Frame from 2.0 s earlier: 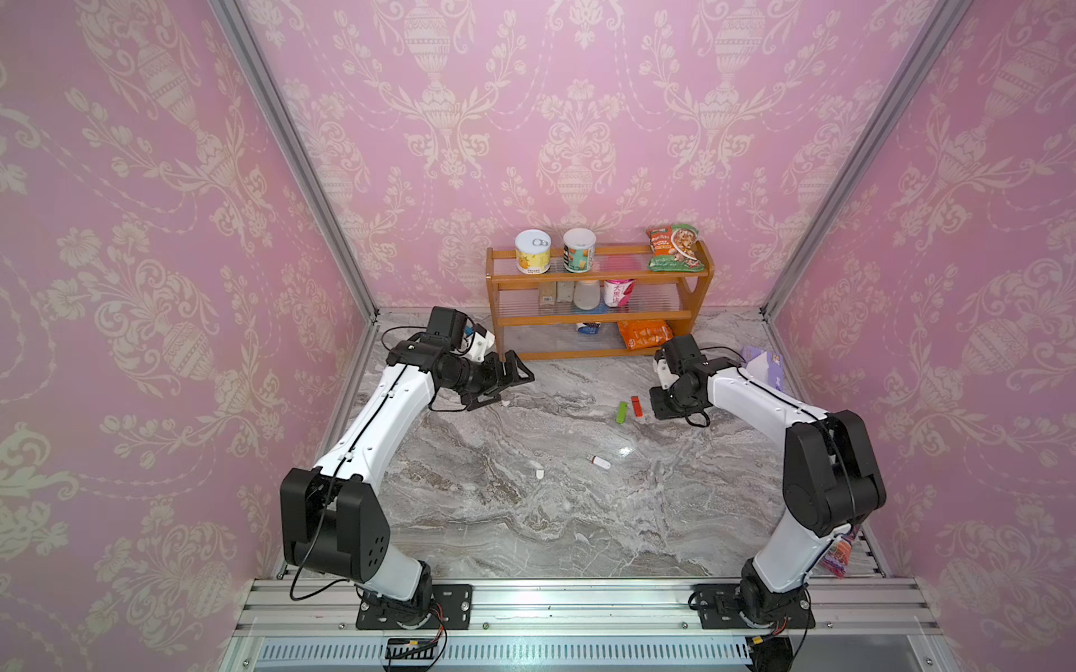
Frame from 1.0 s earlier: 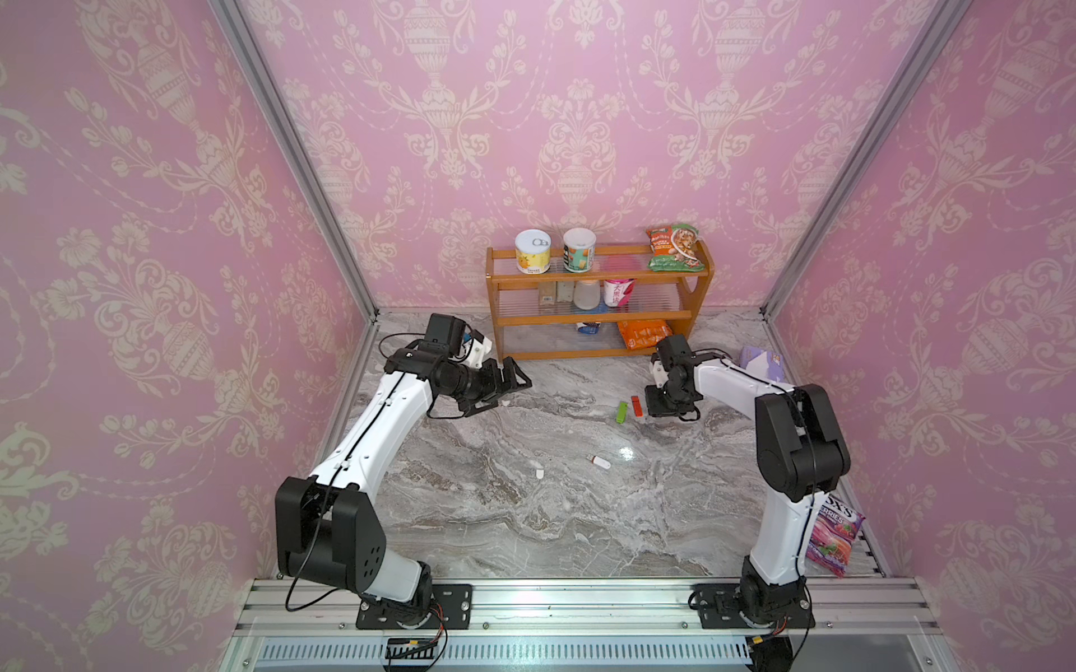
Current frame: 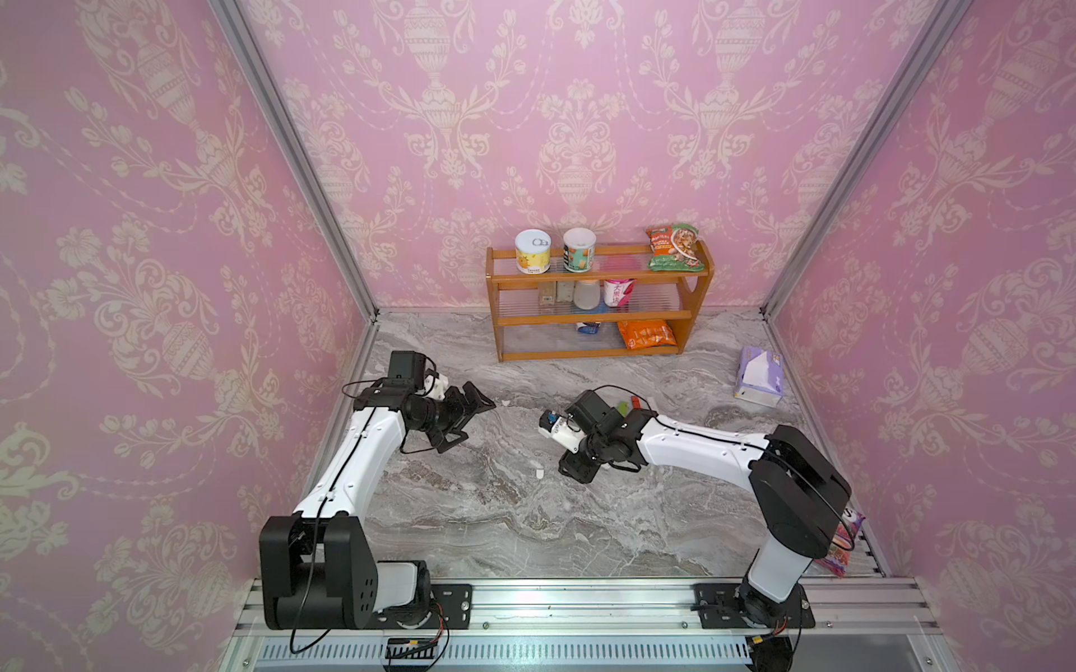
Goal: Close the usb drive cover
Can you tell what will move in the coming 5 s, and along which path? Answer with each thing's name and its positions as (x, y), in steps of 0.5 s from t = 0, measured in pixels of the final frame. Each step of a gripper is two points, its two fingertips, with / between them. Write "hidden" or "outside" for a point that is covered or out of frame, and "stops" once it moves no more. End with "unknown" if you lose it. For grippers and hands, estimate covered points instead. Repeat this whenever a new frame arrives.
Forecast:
small white USB cap: (540, 474) hidden hidden hidden hidden hidden hidden hidden (545, 433) stops
robot's left gripper: (468, 435)/(494, 406) (467, 432)/(493, 403) (466, 432)/(491, 402) (466, 431)/(490, 402) (467, 433)/(491, 403) (468, 432)/(491, 403) (468, 433)/(492, 403) (483, 431)/(500, 407) (524, 435)/(537, 420) (535, 434)/(545, 424) (544, 431)/(549, 426)
robot's right gripper: (561, 472)/(571, 456) (545, 481)/(554, 463) (543, 473)/(552, 455) (531, 473)/(540, 454) (527, 478)/(535, 461) (530, 476)/(536, 463) (532, 472)/(534, 467) (546, 459)/(549, 454) (545, 437)/(548, 432) stops

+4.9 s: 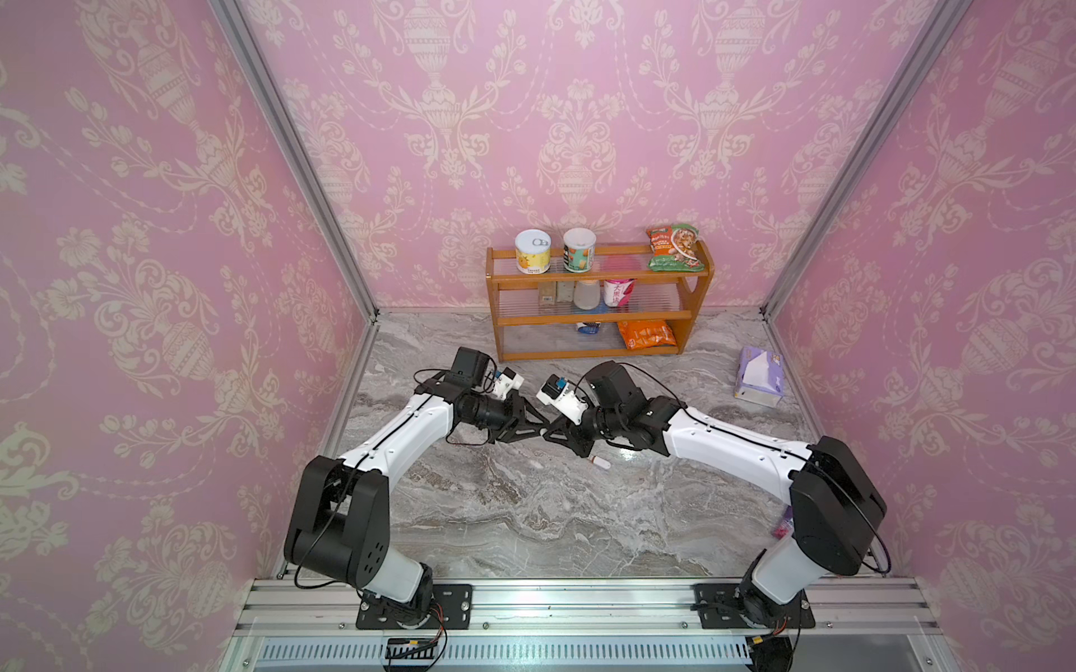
small white USB cap: (545, 433) (545, 432) (547, 426) (545, 420) (539, 416) (535, 415) (533, 415) (533, 415) (534, 415) (541, 418) (551, 425)
pinkish-white USB drive: (600, 462) (600, 462) (600, 462) (600, 462) hidden hidden hidden hidden hidden (571, 432) (568, 434)
robot's left gripper: (543, 432)/(550, 425) (546, 429)/(547, 427) (548, 424)/(550, 423) (542, 413)/(543, 412) (539, 414)/(541, 412) (534, 412)/(536, 410) (531, 411)/(533, 410) (531, 411)/(532, 410) (531, 411)/(533, 409) (543, 416)/(545, 415) (552, 422)/(553, 421)
robot's right gripper: (544, 436)/(547, 431) (545, 433)/(548, 429) (549, 437)/(558, 421) (590, 449)/(603, 433) (597, 464)/(609, 452) (595, 470)/(606, 458) (597, 469)/(607, 457) (603, 465)/(607, 459) (593, 462)/(597, 457) (572, 441)/(576, 436) (572, 445)/(576, 440)

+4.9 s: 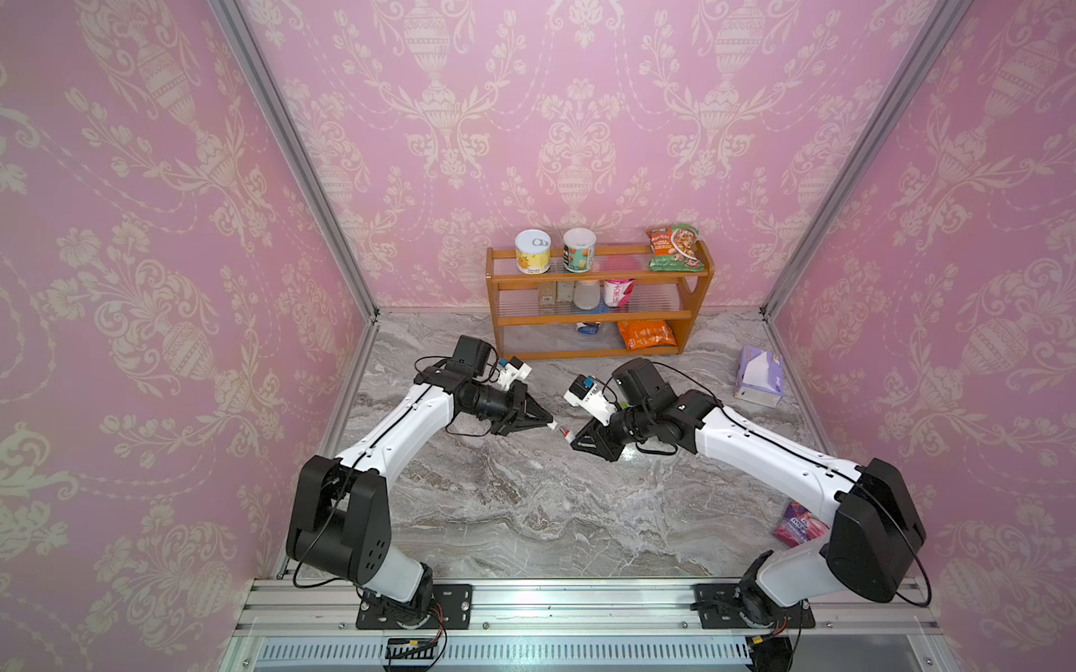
small white USB cap: (551, 425) (551, 425) (553, 425) (553, 425) (553, 423) (556, 422) (563, 422) (569, 423) (572, 422) (578, 425) (587, 422)
pinkish-white USB drive: (568, 435) (565, 430) (566, 436) (565, 435) (564, 431) (565, 429) (571, 429) (577, 430) (579, 428) (585, 432) (592, 425)
robot's left gripper: (551, 421)/(552, 420) (552, 422)/(554, 421) (552, 422)/(554, 421) (553, 421)/(554, 419) (553, 419)/(554, 418) (555, 420)/(556, 419) (562, 421)/(563, 420) (570, 423)/(571, 422) (572, 422)/(574, 421) (578, 429)/(580, 428) (586, 418)/(588, 418)
robot's right gripper: (573, 446)/(576, 440) (568, 438)/(572, 433) (571, 450)/(574, 444) (572, 449)/(575, 443) (569, 441)/(572, 436) (568, 439)/(571, 433) (575, 437)/(579, 431) (583, 437)/(587, 431) (583, 435)/(586, 429) (588, 440)/(591, 434) (590, 431)/(593, 426)

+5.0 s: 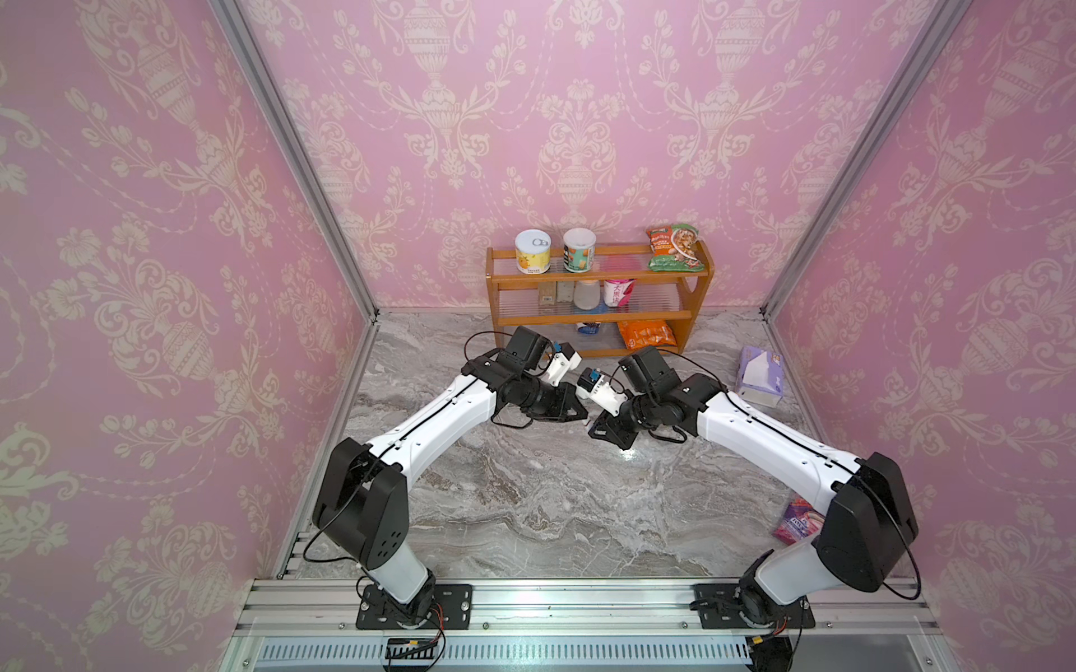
pinkish-white USB drive: (592, 425) hidden hidden (590, 402) (590, 415) (582, 413) (580, 409) (587, 412) stops
robot's left gripper: (586, 418)/(588, 418) (595, 426)/(598, 427) (596, 447)/(609, 448) (563, 425)/(583, 420) (541, 400)/(561, 393) (526, 408)/(547, 399) (513, 413)/(532, 403) (512, 412)/(532, 401) (510, 412)/(530, 400) (446, 388)/(485, 374) (385, 432)/(429, 418)
robot's right gripper: (590, 431)/(593, 426) (598, 431)/(602, 425) (590, 405)/(594, 399) (585, 396)/(587, 393) (590, 412)/(592, 410) (578, 425)/(580, 423) (599, 422)/(601, 421) (603, 431)/(605, 431) (597, 417)/(606, 413) (607, 398)/(635, 379) (696, 394)/(740, 394)

